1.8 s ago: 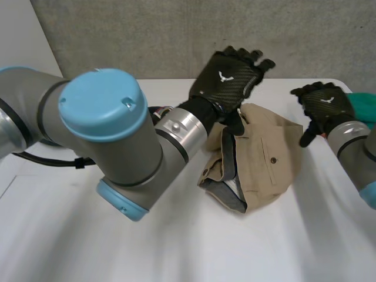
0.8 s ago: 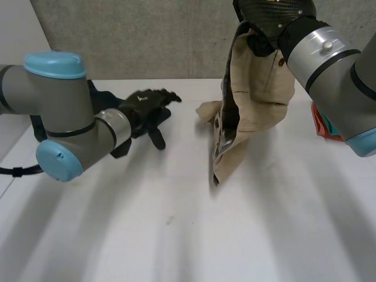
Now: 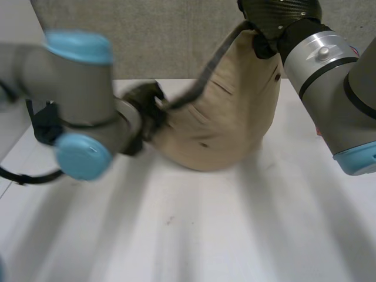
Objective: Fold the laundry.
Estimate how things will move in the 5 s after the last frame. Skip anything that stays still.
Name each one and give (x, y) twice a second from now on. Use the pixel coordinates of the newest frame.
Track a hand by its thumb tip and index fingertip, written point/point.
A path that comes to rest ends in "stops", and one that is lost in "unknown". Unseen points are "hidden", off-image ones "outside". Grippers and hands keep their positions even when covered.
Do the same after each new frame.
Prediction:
khaki shorts: (221, 106) (234, 118) (239, 141) (233, 166) (233, 165) (231, 164) (205, 164) (189, 163) (189, 163) (186, 156) (192, 123)
left robot hand: (161, 120)/(166, 107) (219, 152)/(226, 108) (232, 148)/(241, 85) (185, 139)/(199, 89) (169, 175)/(182, 148) (168, 162)/(179, 139) (144, 132)/(154, 115) (130, 115)/(138, 103) (128, 115)/(136, 103) (125, 116)/(133, 104) (107, 84)/(112, 66)
right robot hand: (258, 48)/(248, 26) (253, 56)/(248, 10) (272, 65)/(268, 6) (294, 136)/(282, 90) (276, 227)/(258, 200) (283, 201)/(268, 173) (257, 228)/(236, 181) (218, 257)/(199, 209) (211, 239)/(194, 202) (217, 220)/(204, 191) (292, 102)/(282, 83)

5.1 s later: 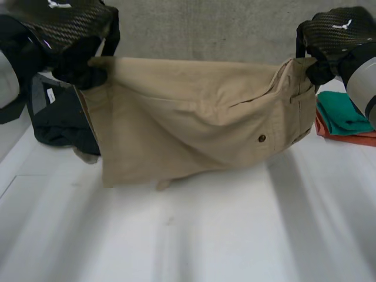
khaki shorts: (194, 116) (189, 77) (194, 106) (215, 172) (207, 189) (204, 190) (204, 190) (203, 190) (203, 190) (200, 189) (198, 187)
left robot hand: (102, 76)/(107, 57) (112, 50)/(115, 34) (131, 114)/(137, 101) (126, 229)/(141, 213) (138, 174)/(154, 155) (153, 156)/(169, 139) (145, 158)/(162, 136) (130, 160)/(149, 130) (148, 157)/(164, 139) (129, 161)/(140, 147) (115, 178)/(131, 144)
right robot hand: (311, 74)/(300, 57) (291, 60)/(281, 41) (274, 123)/(261, 108) (309, 196)/(290, 189) (300, 192)/(283, 185) (293, 194)/(277, 186) (289, 196)/(273, 189) (285, 198)/(269, 191) (287, 196)/(272, 189) (283, 198)/(267, 191) (270, 184)/(256, 177)

